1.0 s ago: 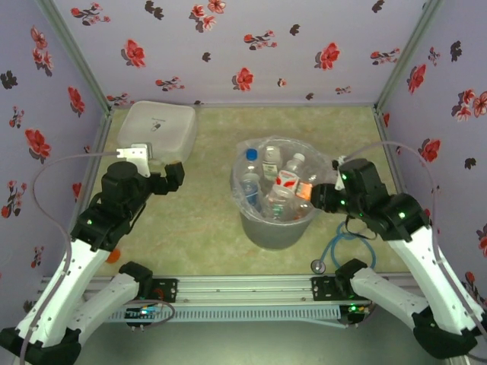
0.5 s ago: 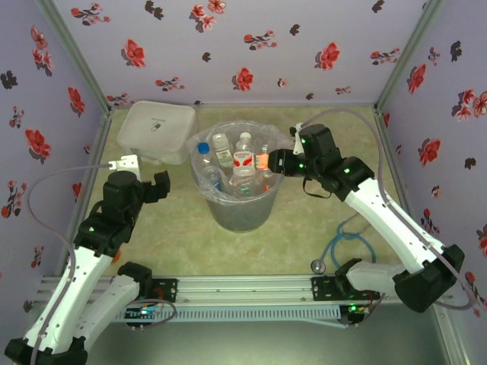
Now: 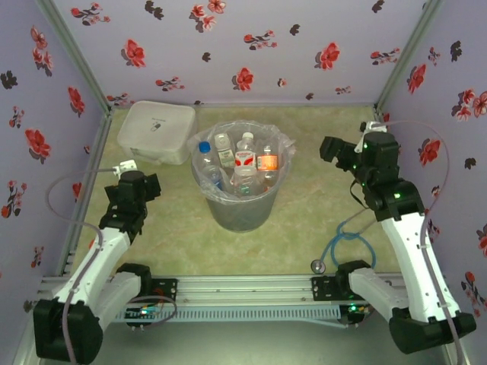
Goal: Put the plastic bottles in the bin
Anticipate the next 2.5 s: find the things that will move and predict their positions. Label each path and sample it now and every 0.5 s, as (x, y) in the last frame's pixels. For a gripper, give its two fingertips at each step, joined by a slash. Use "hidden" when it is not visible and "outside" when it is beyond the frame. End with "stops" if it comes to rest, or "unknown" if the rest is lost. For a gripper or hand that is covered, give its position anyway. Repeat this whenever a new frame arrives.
robot's left gripper: (118, 185)/(148, 177) (118, 184)/(146, 177) (126, 177)/(153, 171) (128, 174)/(155, 169) stops
robot's right gripper: (329, 141)/(358, 150) (339, 177)/(367, 185) (341, 171)/(368, 180) (338, 169)/(363, 178) (332, 166)/(357, 173) (331, 166)/(357, 173)

